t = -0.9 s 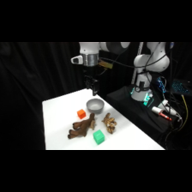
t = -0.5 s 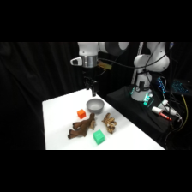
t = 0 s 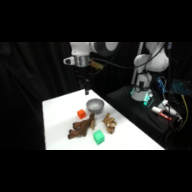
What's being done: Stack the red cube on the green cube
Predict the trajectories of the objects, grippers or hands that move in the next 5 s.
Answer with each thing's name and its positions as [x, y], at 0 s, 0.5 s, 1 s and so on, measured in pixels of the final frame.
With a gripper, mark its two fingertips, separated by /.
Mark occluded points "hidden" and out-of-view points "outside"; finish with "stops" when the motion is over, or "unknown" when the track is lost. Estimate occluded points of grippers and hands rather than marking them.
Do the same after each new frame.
red cube: [81, 114] [81, 114] [81, 114] [81, 114] [81, 114] [81, 114] [81, 114] [81, 114] [81, 109] [84, 105] [91, 110]
black robot gripper: [87, 95]/[81, 88] [82, 98]/[76, 92] [79, 103]/[74, 98] [79, 109]/[74, 103] [81, 112]/[76, 107] [84, 114]/[79, 109] [85, 115]/[80, 111] [85, 115]/[80, 111] [85, 110]/[80, 106] [89, 106]/[83, 102] [97, 111]/[90, 106]

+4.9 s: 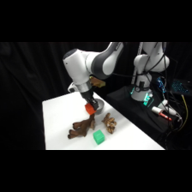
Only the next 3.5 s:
red cube: [91, 109] [97, 116] [101, 124] [100, 130] [97, 132] stops
black robot gripper: [96, 110]/[89, 105] [102, 118]/[95, 113] [107, 126]/[99, 120] [106, 133]/[98, 126] [102, 135]/[95, 128] [103, 136]/[93, 127] [104, 136]/[92, 126] [105, 132]/[93, 122]

